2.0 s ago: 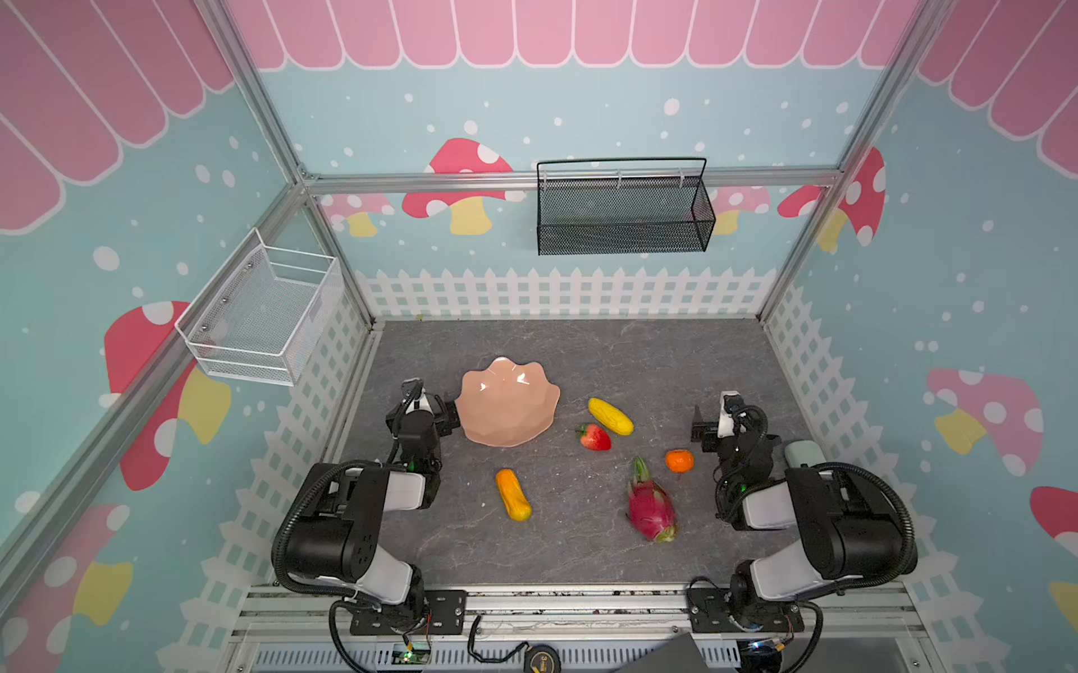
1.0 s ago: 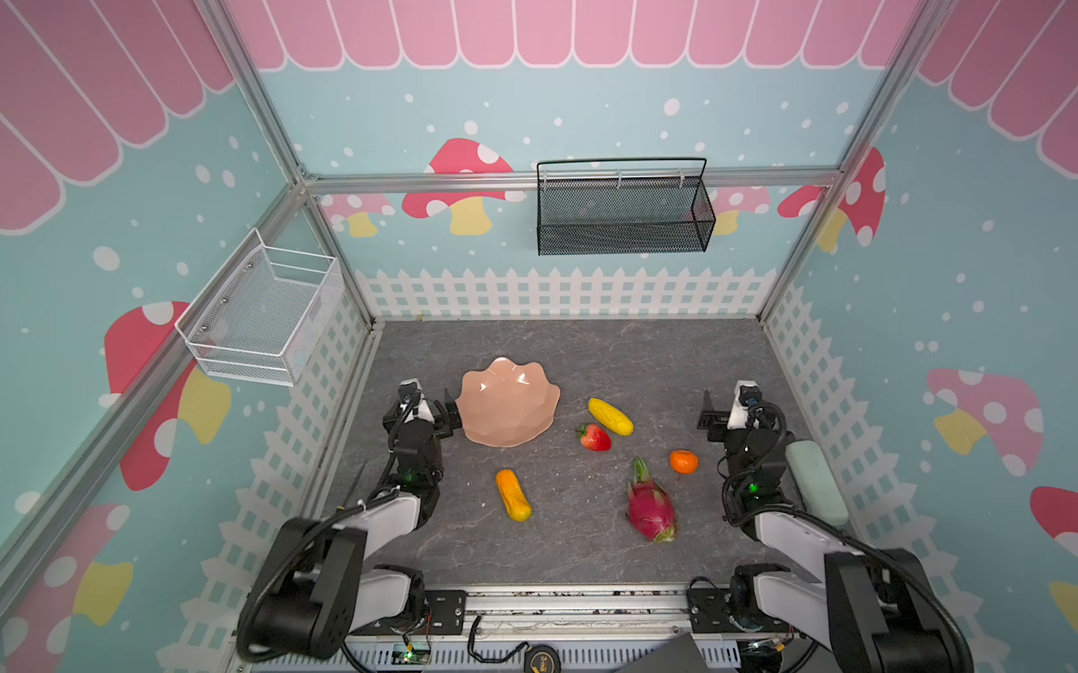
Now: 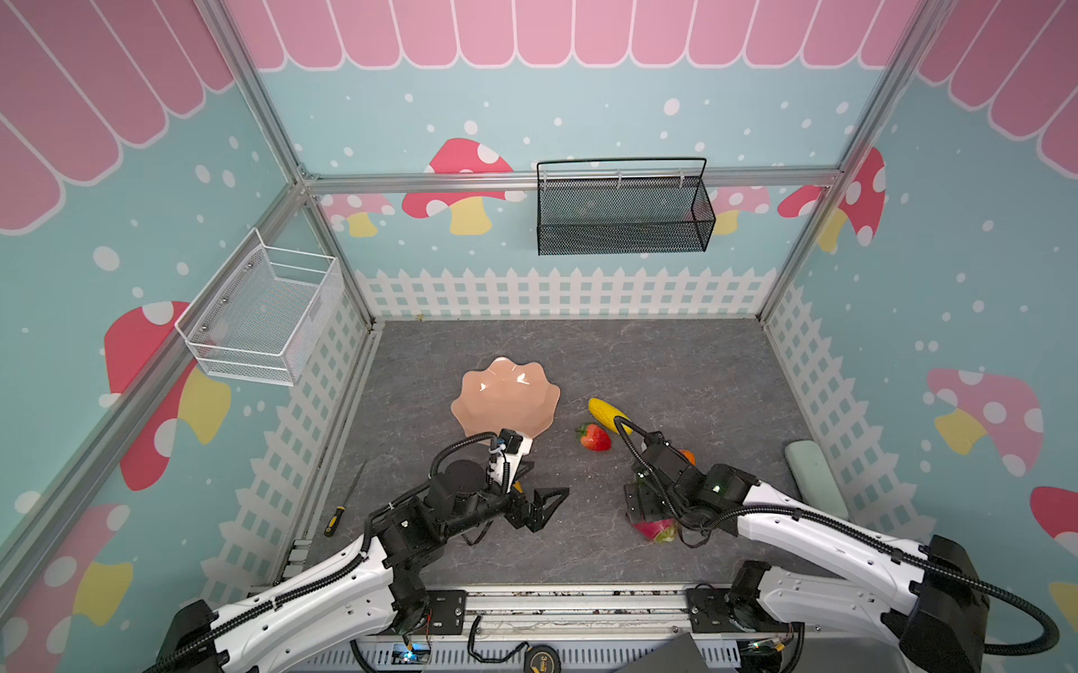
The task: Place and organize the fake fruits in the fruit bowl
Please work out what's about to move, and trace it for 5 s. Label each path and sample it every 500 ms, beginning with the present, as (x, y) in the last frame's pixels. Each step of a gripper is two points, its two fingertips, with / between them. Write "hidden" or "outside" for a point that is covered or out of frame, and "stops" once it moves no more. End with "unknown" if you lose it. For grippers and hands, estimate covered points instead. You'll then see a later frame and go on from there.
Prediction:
pink dragon fruit: (650, 506) (649, 508) (618, 469) (524, 395) (499, 390) (502, 402) (504, 402) stops
long orange-yellow fruit: (514, 495) hidden (514, 495) (514, 495) (514, 495) (514, 495) (514, 495) (513, 496) (504, 483) (483, 443) (480, 420)
left gripper: (531, 463)/(568, 491) (539, 471)/(573, 501) (517, 453)/(554, 478) (452, 426)/(493, 435) (438, 421)/(480, 427) (445, 424)/(485, 431) (472, 451)/(500, 456) (486, 485)/(519, 480) (490, 489)/(518, 482) (468, 444)/(497, 439) (467, 417)/(495, 414)
right gripper: (628, 510)/(670, 505) (628, 513)/(667, 506) (603, 478)/(638, 468) (515, 405)/(543, 389) (494, 399)/(517, 384) (497, 411)/(520, 394) (509, 409)/(531, 385) (543, 464)/(570, 437) (564, 495)/(593, 467) (563, 492)/(593, 466) (560, 487)/(593, 462)

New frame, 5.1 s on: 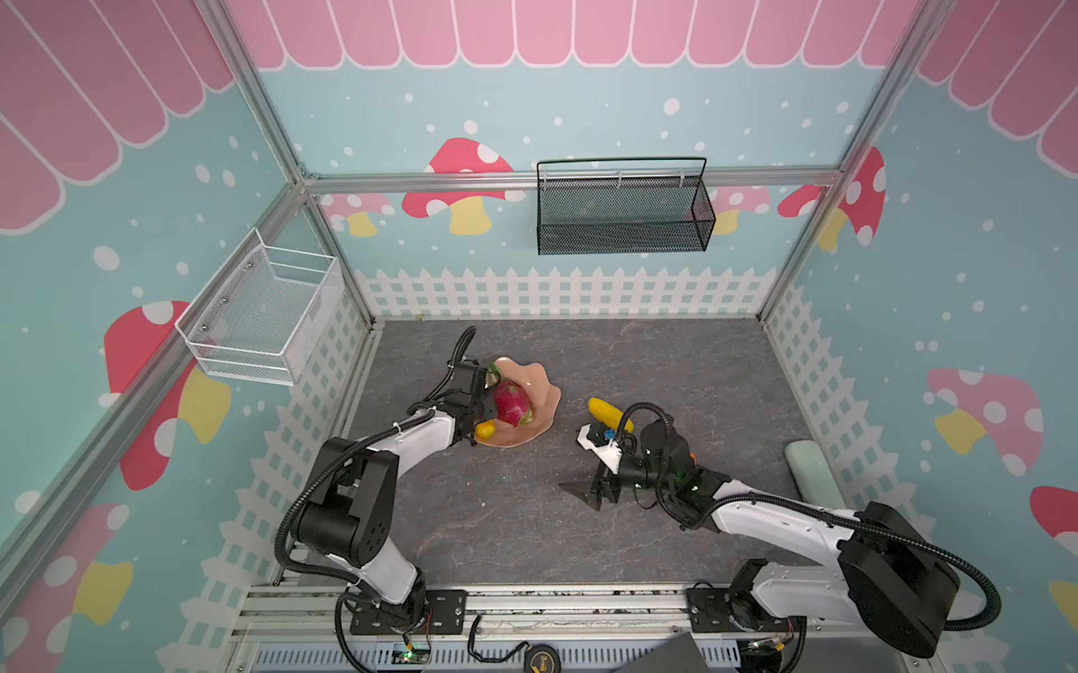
long yellow fruit: (610, 416) (610, 416) (610, 416) (609, 415) (601, 403) (572, 371) (533, 381) stops
left gripper: (467, 411)/(495, 407) (468, 411)/(497, 405) (482, 409)/(519, 411) (532, 457)/(568, 476) (516, 453)/(554, 468) (484, 443)/(524, 449) (466, 445)/(506, 450) (465, 448)/(505, 455) (477, 450)/(517, 460) (493, 451)/(532, 466) (486, 450)/(526, 464)
right gripper: (559, 486)/(593, 461) (559, 486)/(593, 461) (600, 439)/(624, 424) (604, 429)/(624, 413) (598, 415)/(615, 399) (573, 384)/(586, 367) (531, 390)/(547, 375) (531, 389)/(548, 375) (554, 406)/(573, 388) (582, 447)/(603, 429) (583, 442)/(600, 425)

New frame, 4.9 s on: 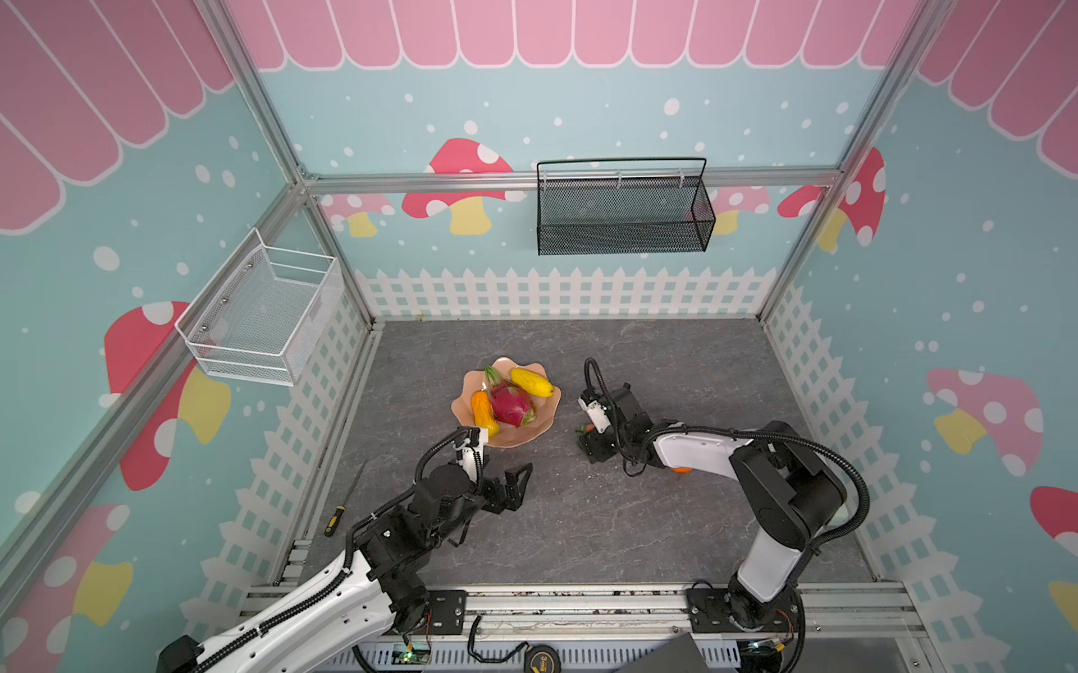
red strawberry: (593, 437) (586, 424) (547, 399) (540, 405) (538, 411) (539, 414) (539, 414) (539, 414) (539, 414) (539, 414) hidden
small round orange: (680, 461) (680, 461) (680, 461) (680, 461) (680, 461) (680, 461) hidden hidden (676, 455) (615, 417) hidden
left gripper: (492, 451)/(531, 466) (472, 449)/(512, 458) (467, 449)/(507, 458) (465, 449)/(506, 458) (465, 449)/(505, 458) (493, 458)/(532, 471) (538, 462)/(574, 481) (546, 460)/(582, 480) (539, 457)/(575, 474) (467, 448)/(513, 448) (429, 459)/(477, 452)
right gripper: (584, 446)/(601, 429) (578, 432)/(595, 416) (547, 411)/(558, 392) (538, 415)/(550, 396) (533, 418)/(549, 397) (620, 413)/(650, 404) (661, 456)/(690, 445) (668, 468)/(695, 456) (665, 462)/(690, 453) (611, 429)/(627, 412) (536, 433)/(547, 413)

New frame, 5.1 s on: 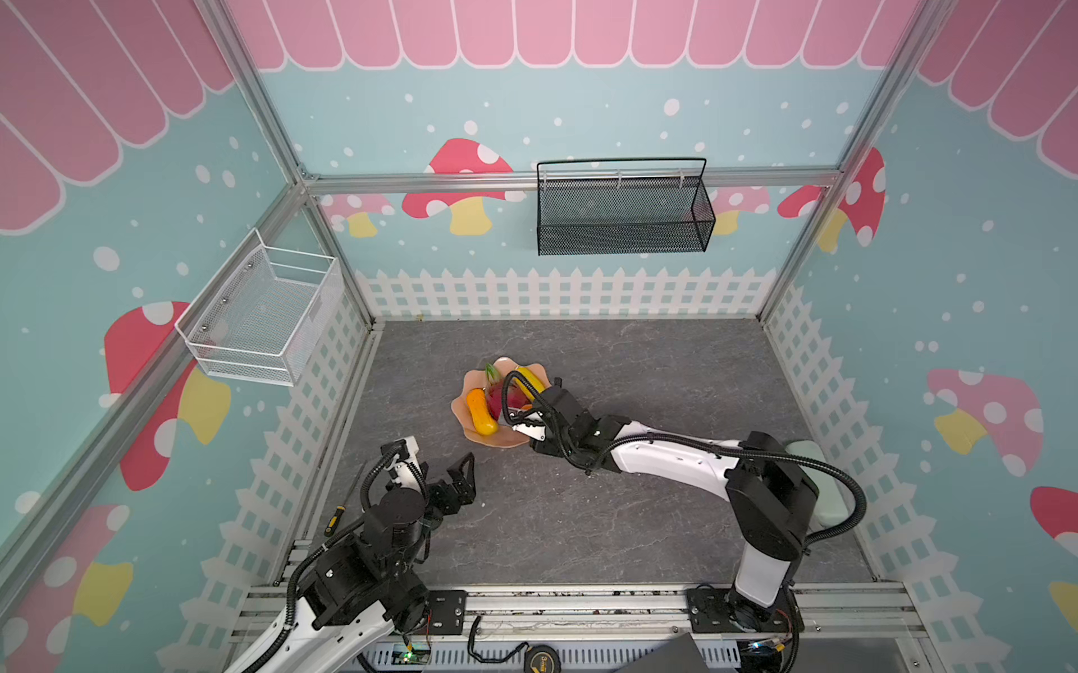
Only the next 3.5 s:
left gripper: (423, 463)/(472, 454) (413, 468)/(461, 456) (415, 466)/(464, 455) (415, 459)/(463, 449) (406, 444)/(453, 437) (377, 442)/(431, 414) (384, 425)/(441, 405) (392, 416)/(453, 404)
right gripper: (520, 436)/(531, 416) (504, 438)/(516, 420) (505, 438)/(518, 417) (559, 433)/(580, 414) (669, 424)/(712, 418) (693, 408)/(750, 410) stops

